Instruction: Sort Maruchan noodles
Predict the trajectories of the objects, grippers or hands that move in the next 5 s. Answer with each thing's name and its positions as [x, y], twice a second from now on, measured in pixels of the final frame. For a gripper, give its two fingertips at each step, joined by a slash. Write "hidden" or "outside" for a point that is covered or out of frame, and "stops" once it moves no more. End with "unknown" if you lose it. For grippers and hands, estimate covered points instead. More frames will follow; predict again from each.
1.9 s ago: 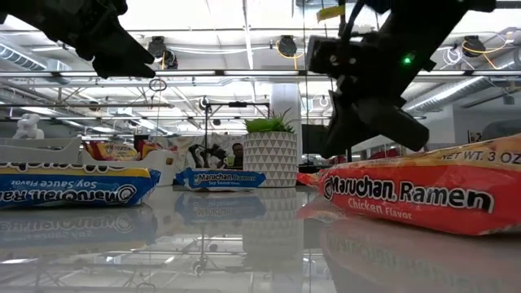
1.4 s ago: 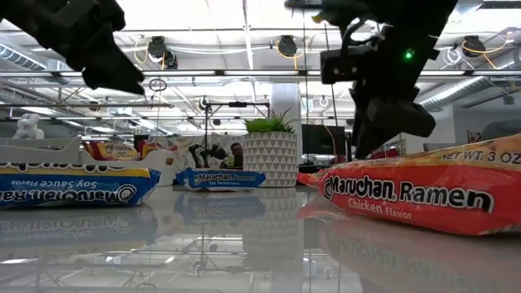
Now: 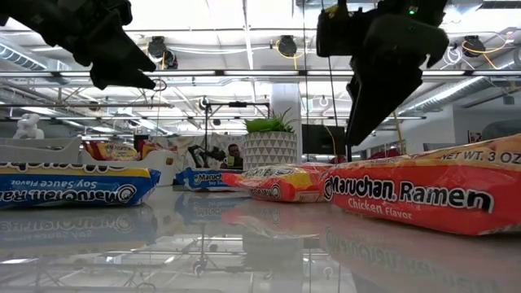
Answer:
red chicken ramen packet: [289, 182] [289, 182] [282, 179] [257, 152] [248, 64] [253, 9] hidden hidden [243, 0] hidden hidden
robot's left gripper: [155, 87]/[155, 70] [160, 77]/[160, 58] [163, 72]/[163, 53] [162, 75]/[162, 57] [176, 87]/[177, 67] outside outside outside outside outside outside
robot's right gripper: [350, 138]/[348, 140] [368, 186]/[362, 184] [332, 175]/[333, 176] [286, 123]/[286, 123] [265, 20]/[265, 20] outside outside outside outside outside outside

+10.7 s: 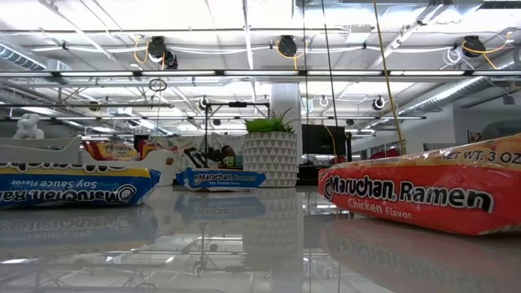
robot's left gripper: outside outside outside outside outside outside outside outside outside outside [115, 55]/[115, 54]
robot's right gripper: outside outside outside outside outside outside outside outside outside [268, 65]/[265, 65] [299, 94]/[280, 85]

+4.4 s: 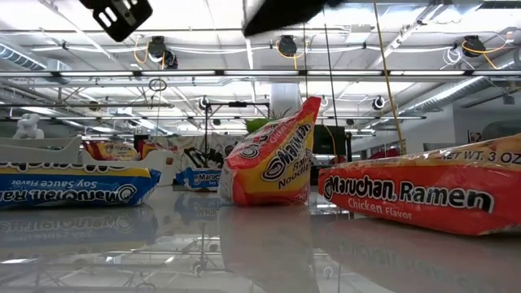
red chicken ramen packet: [272, 160] [272, 160] [255, 162] [272, 151] [343, 120] [414, 88] [469, 85] [503, 124] [478, 127] [471, 134] [471, 151]
robot's left gripper: outside [118, 45]/[117, 44] [142, 60]/[142, 59] [174, 64]/[173, 64] [151, 53]/[151, 53] [154, 40]/[154, 40] [161, 22]/[161, 22] outside outside stops
robot's right gripper: [244, 30]/[244, 36] [300, 90]/[283, 85] [294, 168]/[272, 147] [267, 148]/[265, 145] [271, 36]/[271, 36] [392, 28]/[392, 28] [470, 48]/[470, 48] outside [492, 88]/[492, 88] [495, 107]/[495, 107] [479, 110]/[481, 108]

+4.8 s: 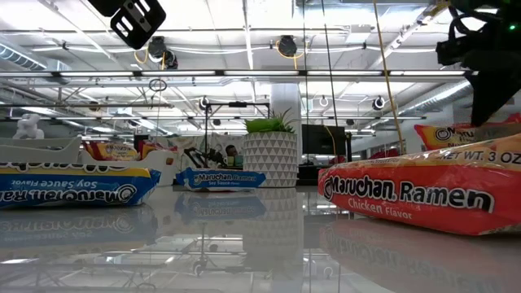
red chicken ramen packet: [472, 149] [470, 155] [469, 158] [469, 158] [469, 158] [469, 158] [469, 156] [456, 157] [445, 158] [443, 157] hidden
robot's right gripper: [477, 111]/[479, 110] [474, 103]/[476, 101] [453, 81]/[451, 86] [504, 116]/[502, 116] [494, 111]/[493, 110] [474, 109]/[474, 109] [519, 158]/[519, 158] [482, 143]/[482, 143] [457, 126]/[457, 126] [458, 117]/[458, 117] [420, 90]/[420, 90]

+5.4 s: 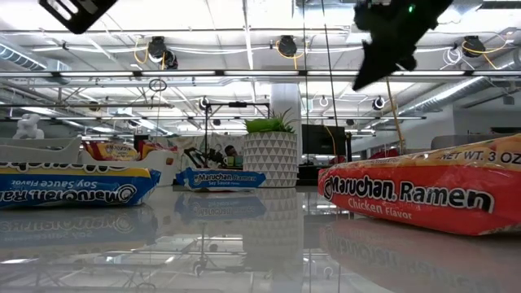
red chicken ramen packet: [436, 187] [436, 187] [436, 187] [436, 187] [436, 187] [436, 188] [436, 189] [437, 191] [430, 183] [396, 137] [363, 92]
robot's right gripper: [353, 80]/[353, 80] [356, 68]/[356, 68] [443, 48]/[438, 53] outside outside outside outside outside outside [516, 180]/[516, 180] [384, 70]/[384, 70]

